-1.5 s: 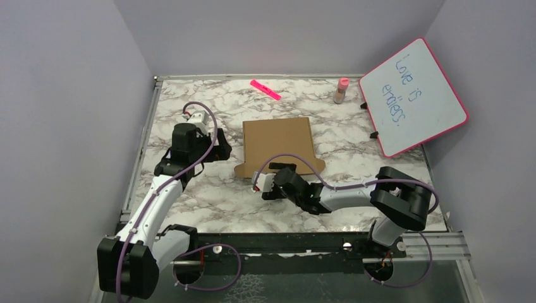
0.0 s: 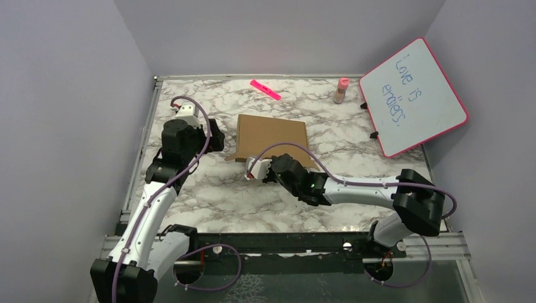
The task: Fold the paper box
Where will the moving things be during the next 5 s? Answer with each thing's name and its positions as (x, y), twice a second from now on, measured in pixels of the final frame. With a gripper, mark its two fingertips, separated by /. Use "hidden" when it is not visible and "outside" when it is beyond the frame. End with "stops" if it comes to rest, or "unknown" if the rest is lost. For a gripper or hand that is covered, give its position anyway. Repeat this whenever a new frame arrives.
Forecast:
brown cardboard box: (272, 141) (266, 142) (260, 143) (255, 145) (254, 145) (255, 143) (261, 135) (268, 128) (276, 122) (279, 121) (277, 134)
robot's left gripper: (199, 136)/(223, 134) (196, 156)/(211, 150) (214, 182)/(225, 174) (228, 172)/(239, 163) (234, 165)/(243, 157) (238, 164)/(248, 156) (238, 159)/(248, 151) (241, 145)/(253, 137) (237, 133)/(250, 127) (241, 140)/(254, 134) (243, 151)/(255, 146)
robot's right gripper: (271, 157)/(271, 157) (268, 157)/(268, 157) (267, 154)/(267, 154) (260, 152)/(260, 152) (257, 146)/(257, 146) (254, 138)/(254, 137) (251, 132)/(251, 131) (261, 123)/(263, 120) (273, 113)/(275, 110) (275, 114)/(275, 114) (271, 127)/(271, 127)

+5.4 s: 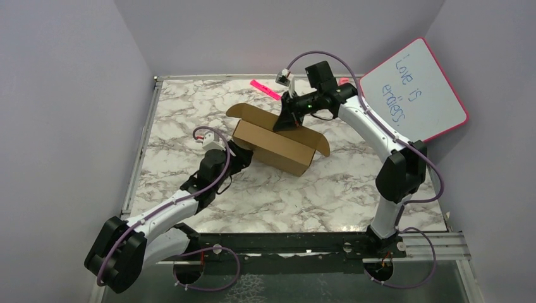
brown cardboard box: (276, 142) (274, 148) (274, 148) (274, 148) (274, 148) (274, 148) (274, 148) (272, 147) stops
robot's left gripper: (240, 156)/(251, 151) (234, 162)/(246, 157) (222, 142)/(240, 139) (197, 116)/(217, 114) (212, 100)/(227, 103) (227, 106)/(234, 110) (233, 106)/(238, 111) (236, 113)/(238, 115) (231, 117)/(231, 117) (226, 126)/(226, 126) (230, 125)/(230, 125)
robot's right gripper: (273, 129)/(273, 129) (271, 129)/(273, 126) (283, 129)/(294, 118) (303, 136)/(320, 126) (314, 143)/(326, 138) (319, 144)/(319, 144) (319, 143)/(319, 143) (317, 141)/(317, 141) (313, 135)/(313, 135) (306, 125)/(307, 125) (309, 122)/(309, 122)

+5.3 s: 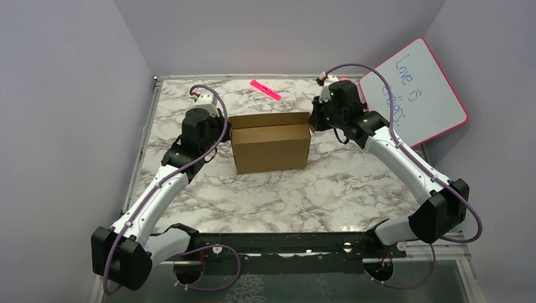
robot's left gripper: (231, 123)/(231, 123) (232, 124)/(232, 124) (233, 124)/(233, 124) (233, 124)/(233, 124) (233, 125)/(233, 125) (233, 126)/(233, 126) (232, 126)/(232, 126) (232, 127)/(232, 127) (232, 130)/(232, 130) (233, 136)/(233, 136) (230, 141)/(233, 141)
robot's right gripper: (309, 121)/(309, 121) (309, 121)/(309, 121) (309, 124)/(309, 124) (309, 125)/(309, 125) (309, 125)/(309, 125) (309, 126)/(309, 126) (309, 125)/(309, 125) (308, 125)/(309, 125) (309, 128)/(309, 128) (308, 131)/(309, 131) (298, 138)/(311, 137)

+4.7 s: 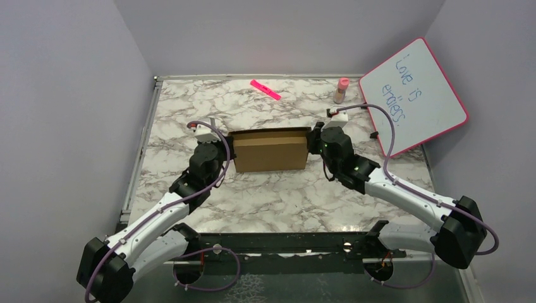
robot's left gripper: (232, 137)/(232, 137) (228, 144)/(233, 143) (223, 150)/(231, 149) (231, 154)/(235, 154) (233, 154)/(237, 154) (232, 154)/(236, 154) (224, 150)/(237, 147) (216, 134)/(235, 127) (216, 132)/(229, 123) (224, 135)/(233, 127) (230, 135)/(234, 131)
robot's right gripper: (307, 134)/(309, 134) (295, 138)/(315, 137) (282, 125)/(306, 115) (263, 126)/(282, 115) (261, 132)/(279, 120) (261, 132)/(280, 120) (277, 120)/(300, 111) (307, 115)/(328, 117) (309, 128)/(323, 134) (308, 130)/(317, 137) (307, 133)/(313, 140)

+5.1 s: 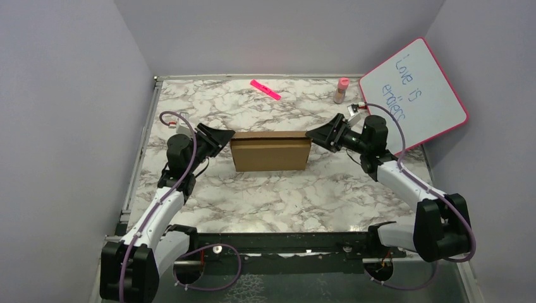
robot's left gripper: (231, 135)/(234, 131) (230, 136)/(233, 134) (227, 142)/(230, 140) (227, 143)/(230, 141) (227, 143)/(229, 142) (227, 142)/(229, 141) (226, 146)/(230, 142) (230, 151)/(235, 146) (232, 151)/(233, 150) (234, 142)/(236, 141) (229, 136)/(236, 132)

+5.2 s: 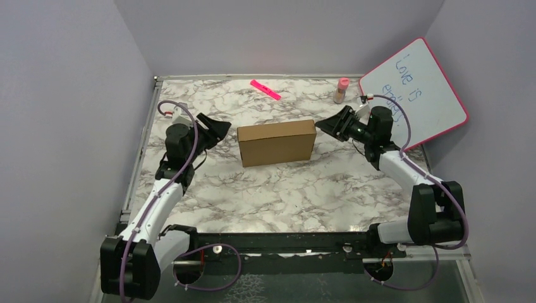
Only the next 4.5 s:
robot's left gripper: (220, 129)/(229, 123) (227, 133)/(236, 126) (231, 138)/(240, 131) (236, 137)/(240, 134) (237, 136)/(239, 134) (223, 126)/(236, 123) (239, 113)/(257, 125) (261, 112)/(268, 136) (274, 123)/(276, 146) (279, 127)/(280, 141)
robot's right gripper: (317, 123)/(322, 127) (317, 123)/(322, 128) (315, 125)/(318, 130) (315, 128)/(317, 130) (316, 129)/(319, 129) (317, 130)/(326, 133) (320, 135)/(333, 134) (320, 136)/(333, 134) stops

